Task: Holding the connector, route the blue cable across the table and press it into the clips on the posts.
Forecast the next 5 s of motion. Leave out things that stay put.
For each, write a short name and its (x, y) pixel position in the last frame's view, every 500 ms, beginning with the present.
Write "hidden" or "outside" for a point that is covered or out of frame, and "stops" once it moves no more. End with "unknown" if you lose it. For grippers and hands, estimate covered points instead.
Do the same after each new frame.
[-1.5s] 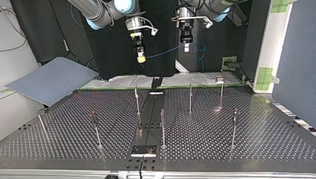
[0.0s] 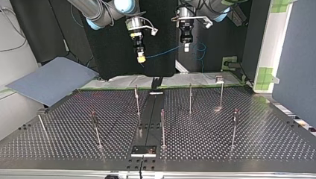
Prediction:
blue cable with connector: (189, 51) (189, 51) (189, 51) (189, 51) (189, 51) (189, 52) (191, 52) (192, 53) (194, 57) (197, 61) (202, 65)
robot's left gripper: (186, 51) (186, 51) (186, 51) (186, 51) (186, 51) (186, 51) (187, 52) (188, 52) (194, 59) (203, 63) (211, 67)
robot's right gripper: (142, 59) (142, 59) (142, 59) (142, 59) (142, 59) (143, 59) (145, 58) (147, 58) (155, 69) (161, 73) (169, 76)

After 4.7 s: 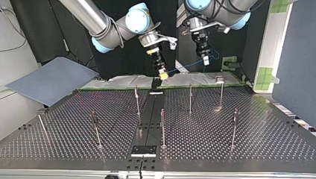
blue cable with connector: (198, 62) (204, 67) (209, 73) (212, 80) (216, 87) (222, 94) (227, 100) (228, 105) (226, 107) (223, 110) (222, 112)
robot's left gripper: (206, 64) (215, 69) (224, 76) (230, 82) (240, 91) (251, 101) (260, 106) (256, 113) (258, 122) (257, 132) (258, 133)
robot's right gripper: (164, 75) (172, 78) (177, 84) (182, 88) (190, 97) (199, 106) (201, 106) (203, 110) (200, 113) (197, 115) (190, 119)

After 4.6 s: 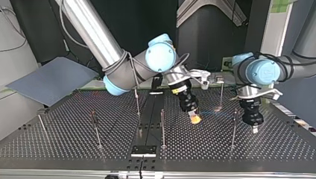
robot's left gripper: (256, 132) (258, 133) (259, 129) (258, 125) (251, 107) (245, 97) (229, 97) (229, 105) (225, 117) (222, 127) (223, 129)
robot's right gripper: (196, 116) (189, 120) (187, 121) (186, 122) (185, 122) (186, 121) (183, 122) stops

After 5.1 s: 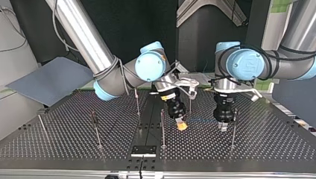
blue cable with connector: (219, 115) (218, 112) (216, 104) (213, 96) (214, 92) (213, 91) (211, 90) (209, 92) (207, 96) stops
robot's left gripper: (223, 129) (221, 121) (219, 110) (216, 96) (212, 86) (207, 86) (206, 89) (208, 93) (208, 102) (209, 104) (207, 96)
robot's right gripper: (183, 122) (183, 120) (180, 109) (177, 99) (175, 88) (174, 86) (170, 86) (165, 90) (161, 94) (157, 95) (156, 96)

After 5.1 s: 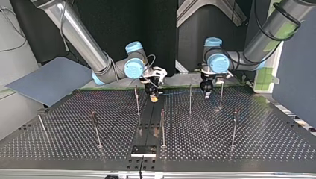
blue cable with connector: (204, 95) (203, 93) (202, 89) (200, 89) (200, 89) (200, 90) stops
robot's left gripper: (205, 95) (201, 89) (199, 82) (190, 81) (183, 84) (179, 92) (178, 90) (176, 94) (178, 99) (176, 100) (179, 96)
robot's right gripper: (155, 96) (154, 97) (154, 97) (153, 97) (153, 98) (153, 98) (153, 98) (153, 98) (152, 98) (152, 101) (149, 102)

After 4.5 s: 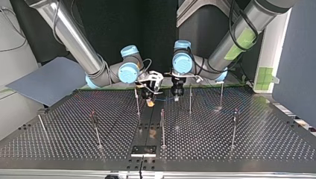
blue cable with connector: (200, 91) (199, 91) (198, 92) (197, 94) (195, 96) (195, 97) (194, 99) (192, 103) (189, 107) (186, 109) (186, 109)
robot's left gripper: (176, 100) (179, 96) (177, 99) (179, 103) (185, 112) (182, 115) (182, 117) (183, 128) (181, 133) (183, 132) (189, 129)
robot's right gripper: (152, 101) (149, 102) (147, 104) (142, 109) (133, 113) (136, 109) (134, 110) (130, 115) (122, 119) (118, 121) (117, 121)

